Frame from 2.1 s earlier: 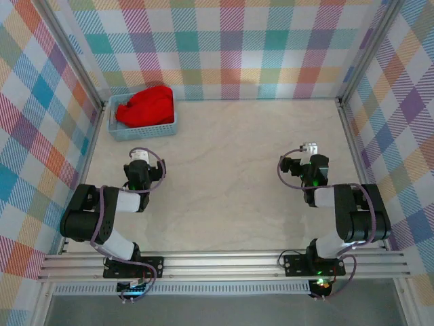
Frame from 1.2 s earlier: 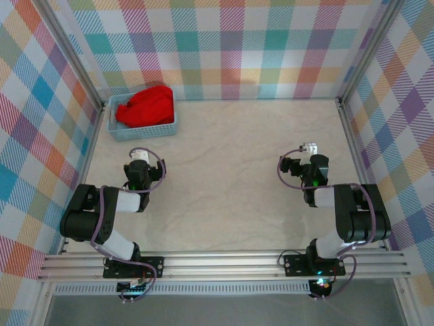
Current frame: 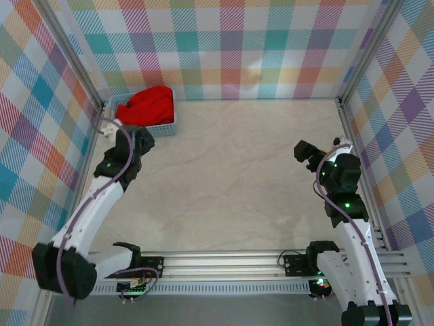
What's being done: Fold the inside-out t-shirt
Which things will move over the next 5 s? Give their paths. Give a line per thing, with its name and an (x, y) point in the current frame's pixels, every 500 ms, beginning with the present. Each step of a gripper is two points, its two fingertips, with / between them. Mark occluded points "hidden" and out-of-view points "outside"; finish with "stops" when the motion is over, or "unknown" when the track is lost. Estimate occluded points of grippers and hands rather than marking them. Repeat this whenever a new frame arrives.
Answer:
red t-shirt: (147, 108) (147, 108) (147, 108) (167, 88) (187, 68) (233, 106) (236, 175) (233, 187) (233, 187) (230, 179) (225, 173)
robot's left gripper: (118, 148)/(140, 133) (132, 118)/(152, 106) (144, 119)/(158, 111) (140, 103)/(141, 103) (143, 46)/(145, 45) (219, 79)/(220, 79) (193, 168)/(212, 168) (174, 171)/(189, 164) (189, 169)/(194, 166) (186, 151)/(186, 151) (173, 132)/(173, 132)
robot's right gripper: (301, 142)/(321, 151) (287, 153)/(307, 161) (281, 156)/(302, 163) (282, 155)/(302, 163) (282, 157)/(302, 165) (284, 160)/(305, 167) (275, 165)/(295, 172) (239, 161)/(261, 163) (233, 177)/(246, 177) (252, 166)/(252, 166) (257, 132)/(257, 132)

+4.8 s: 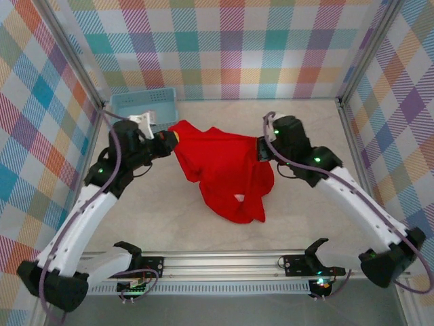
red t-shirt: (227, 168) (222, 182) (219, 181) (218, 180) (220, 177) (223, 180) (225, 184) (224, 185) (217, 181) (210, 177) (207, 177)
robot's left gripper: (176, 135)/(176, 135) (176, 152)/(177, 152) (173, 156)/(173, 156) (169, 155)/(169, 155) (153, 149)/(153, 149) (170, 159)/(170, 159) (166, 161)/(177, 156) (156, 179)/(169, 171) (166, 182)/(167, 182) (117, 138)/(117, 138) (136, 177)/(137, 177)
robot's right gripper: (260, 141)/(261, 141) (234, 151)/(251, 147) (217, 198)/(233, 188) (230, 199)/(231, 198) (263, 163)/(264, 162) (279, 165)/(279, 165) (260, 164)/(277, 163) (208, 170)/(225, 163) (237, 152)/(237, 151) (295, 137)/(295, 137) (274, 184)/(295, 187)

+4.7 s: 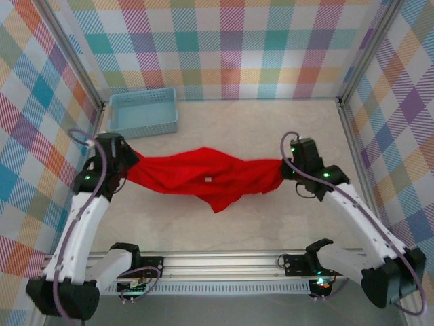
red t-shirt: (207, 175) (207, 178) (207, 181) (209, 179) (217, 160) (229, 190) (225, 198) (225, 187) (229, 173) (232, 161) (233, 155)
robot's left gripper: (126, 154)/(126, 154) (136, 176)/(136, 176) (135, 170)/(135, 170) (135, 160)/(135, 160) (82, 135)/(82, 135) (106, 127)/(106, 127) (143, 151)/(143, 151) (122, 139)/(122, 139) (106, 124)/(106, 124) (153, 110)/(153, 110) (157, 93)/(168, 83)
robot's right gripper: (286, 165)/(290, 165) (256, 183)/(277, 182) (252, 191)/(262, 189) (268, 177)/(268, 177) (343, 140)/(344, 140) (327, 133)/(328, 133) (295, 152)/(296, 152) (314, 136)/(315, 136) (344, 114)/(345, 114) (298, 103)/(299, 103) (278, 89)/(296, 92)

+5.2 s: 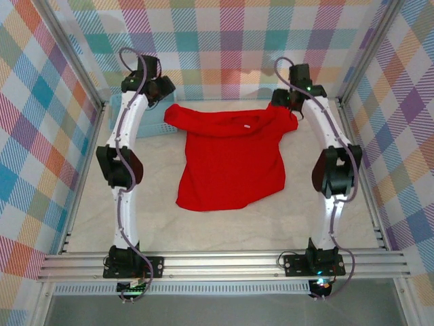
robot's left gripper: (156, 98)/(170, 88) (179, 163)/(195, 158) (183, 186)/(191, 184) (200, 178)/(200, 178) (190, 183)/(190, 183) (183, 178)/(199, 178) (182, 192)/(200, 192) (183, 189)/(201, 190) (183, 189)/(202, 190) (196, 185)/(217, 192) (235, 180)/(255, 196)
robot's right gripper: (277, 101)/(296, 104) (275, 172)/(292, 177) (275, 182)/(278, 184) (295, 165)/(296, 165) (282, 157)/(291, 158) (276, 178)/(292, 181) (273, 181)/(287, 186) (274, 180)/(285, 184) (277, 176)/(285, 179) (283, 175)/(283, 175) (291, 176)/(291, 177)

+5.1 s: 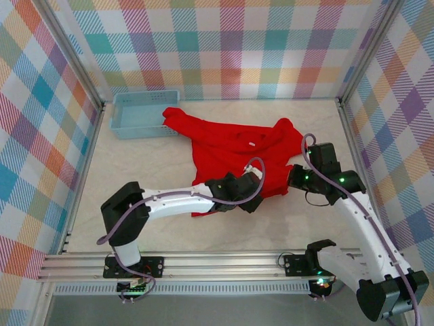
red t-shirt: (237, 160) (240, 162) (243, 161) (245, 160) (245, 159) (248, 159) (252, 160) (253, 159) (251, 153) (241, 156) (235, 162)
robot's left gripper: (235, 181)/(255, 197) (240, 178)/(244, 181) (252, 163)/(253, 163) (250, 158)/(250, 158) (250, 155)/(250, 155) (244, 151)/(244, 151) (252, 148)/(252, 148) (260, 147)/(260, 147) (257, 142)/(257, 142) (220, 113)/(220, 113) (190, 116)/(190, 116)
robot's right gripper: (291, 177)/(292, 177) (300, 176)/(301, 176) (274, 182)/(287, 183) (244, 201)/(254, 197) (239, 193)/(251, 188) (245, 177)/(260, 172) (237, 163)/(252, 159) (238, 147)/(254, 147) (235, 146)/(252, 148) (248, 159)/(249, 159) (244, 168)/(244, 167)

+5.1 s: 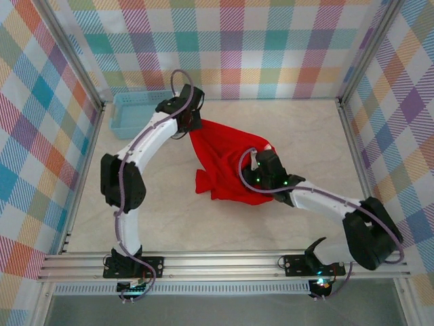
red t-shirt: (234, 164) (236, 173) (242, 180) (241, 178) (236, 175) (232, 182) (232, 177) (228, 170) (228, 181) (227, 178) (227, 165)
robot's left gripper: (188, 124)/(188, 124) (183, 147)/(187, 146) (208, 161)/(227, 166) (234, 168)/(238, 169) (212, 149)/(212, 149) (203, 159)/(203, 159) (196, 152)/(196, 152) (179, 146)/(180, 146) (193, 163)/(193, 163) (192, 159)/(192, 159) (184, 131)/(185, 131)
robot's right gripper: (242, 169)/(242, 169) (249, 169)/(249, 168) (248, 173)/(248, 172) (246, 174)/(246, 174) (251, 175)/(251, 174) (244, 192)/(252, 189) (254, 176)/(255, 176) (275, 185)/(280, 186) (246, 177)/(264, 176) (242, 182)/(243, 182) (284, 146)/(284, 145)

